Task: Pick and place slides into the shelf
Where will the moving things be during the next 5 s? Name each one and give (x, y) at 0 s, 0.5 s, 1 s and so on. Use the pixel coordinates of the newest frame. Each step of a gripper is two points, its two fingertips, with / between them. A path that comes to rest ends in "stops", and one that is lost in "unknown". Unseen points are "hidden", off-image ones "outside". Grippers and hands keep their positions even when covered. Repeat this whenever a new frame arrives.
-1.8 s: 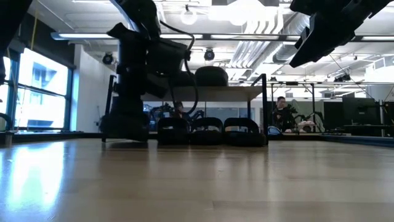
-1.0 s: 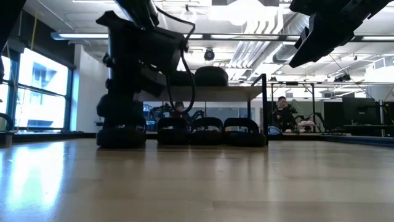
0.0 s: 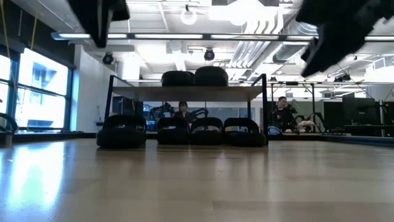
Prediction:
black slide sandal: (122, 132) (122, 132) (122, 132) (126, 132) (135, 131) stops
robot's left gripper: (106, 46)/(100, 41) (107, 118)/(107, 118) (103, 147)/(103, 147) (112, 148)/(112, 148) (120, 142)/(120, 142) (134, 138)/(134, 138) (163, 92)/(163, 92) (161, 65)/(161, 65) (157, 54)/(157, 54) (156, 56)/(156, 56) (158, 38)/(158, 38)
robot's right gripper: (304, 74)/(304, 74) (305, 101)/(305, 101) (298, 113)/(298, 113) (295, 122)/(295, 122) (295, 121)/(295, 121) (279, 123)/(279, 123) (277, 123)/(277, 123) (262, 135)/(262, 135) (249, 144)/(249, 144) (250, 143)/(250, 143) (240, 98)/(240, 98)

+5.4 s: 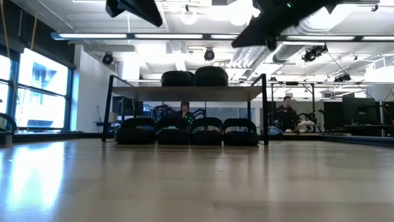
robot's left gripper: (160, 25)/(160, 25) (161, 21)/(161, 21) (162, 17)/(162, 17) (162, 17)/(162, 17) (162, 17)/(162, 17) (162, 17)/(162, 17) (162, 17)/(162, 17) (162, 17)/(162, 17) (173, 1)/(173, 1) outside outside
robot's right gripper: (231, 46)/(231, 46) (224, 68)/(224, 68) (224, 77)/(224, 77) (222, 75)/(222, 75) (218, 71)/(218, 71) (239, 75)/(239, 75) (231, 78)/(231, 78) (223, 77)/(223, 77) (225, 46)/(225, 46) outside outside

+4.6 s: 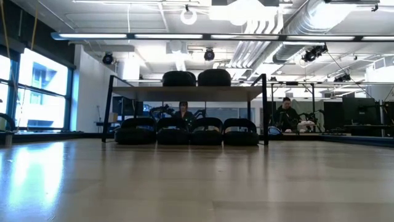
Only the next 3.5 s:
robot's left gripper: outside outside outside outside outside outside outside (92, 38)/(92, 38)
robot's right gripper: outside outside outside outside outside outside outside (308, 31)/(308, 31)

